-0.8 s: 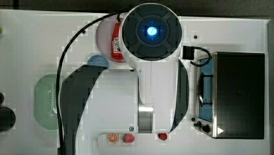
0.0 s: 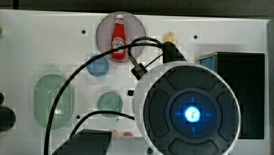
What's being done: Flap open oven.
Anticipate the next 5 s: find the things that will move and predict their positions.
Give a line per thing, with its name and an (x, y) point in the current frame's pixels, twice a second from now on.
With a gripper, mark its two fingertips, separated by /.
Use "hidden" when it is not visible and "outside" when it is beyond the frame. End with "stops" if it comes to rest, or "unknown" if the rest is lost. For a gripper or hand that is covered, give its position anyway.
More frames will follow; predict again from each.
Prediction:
blue oven door with black handle: (206, 89) hidden (206, 89) (206, 89) (206, 89) (206, 89) (206, 89) (206, 89) (204, 89) (195, 89) (185, 88)
gripper: (160, 101)/(146, 82) (159, 96)/(153, 88) (172, 103)/(164, 96) (207, 96)/(198, 93) (227, 94)/(219, 93) (220, 92)/(213, 91) (212, 94)/(205, 93) (215, 93)/(207, 92) (207, 90)/(200, 90) (189, 87)/(182, 87) (172, 88)/(166, 89)

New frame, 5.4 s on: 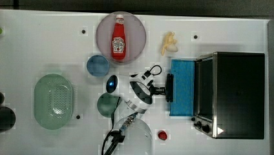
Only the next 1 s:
gripper: (165, 93)/(159, 93) (163, 91)/(158, 91) (153, 84)/(148, 81)

